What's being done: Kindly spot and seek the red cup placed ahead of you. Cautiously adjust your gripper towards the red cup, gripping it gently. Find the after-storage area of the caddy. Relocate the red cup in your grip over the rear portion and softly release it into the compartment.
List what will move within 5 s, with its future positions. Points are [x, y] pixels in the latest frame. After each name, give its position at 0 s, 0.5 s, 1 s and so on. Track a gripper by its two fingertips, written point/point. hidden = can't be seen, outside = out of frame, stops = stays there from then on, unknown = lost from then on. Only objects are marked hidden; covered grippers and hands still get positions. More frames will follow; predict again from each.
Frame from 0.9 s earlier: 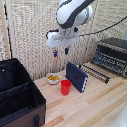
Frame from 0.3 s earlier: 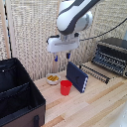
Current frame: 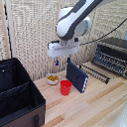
red cup: [66, 88] [66, 88] [66, 88] [66, 88] [66, 88] [66, 88] [66, 87] [66, 79] [66, 68] [60, 55] [52, 43]
gripper: [69, 62]/[58, 64] [71, 69]/[61, 71] [76, 75]/[66, 78] [79, 80]/[68, 83] [78, 80]/[68, 83] [75, 81]/[70, 82] [73, 81]/[73, 81] [74, 76]/[74, 76] [73, 62]/[73, 62] [67, 49]/[67, 49] [58, 36]/[58, 36]

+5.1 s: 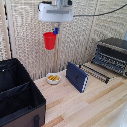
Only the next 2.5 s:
red cup: [50, 40] [35, 36] [20, 32] [6, 43] [0, 60] [0, 73]
gripper: [56, 33]/[55, 33] [42, 25]/[42, 25] [26, 23]/[26, 22] [10, 31]/[10, 31] [1, 48]/[1, 48] [0, 67]/outside

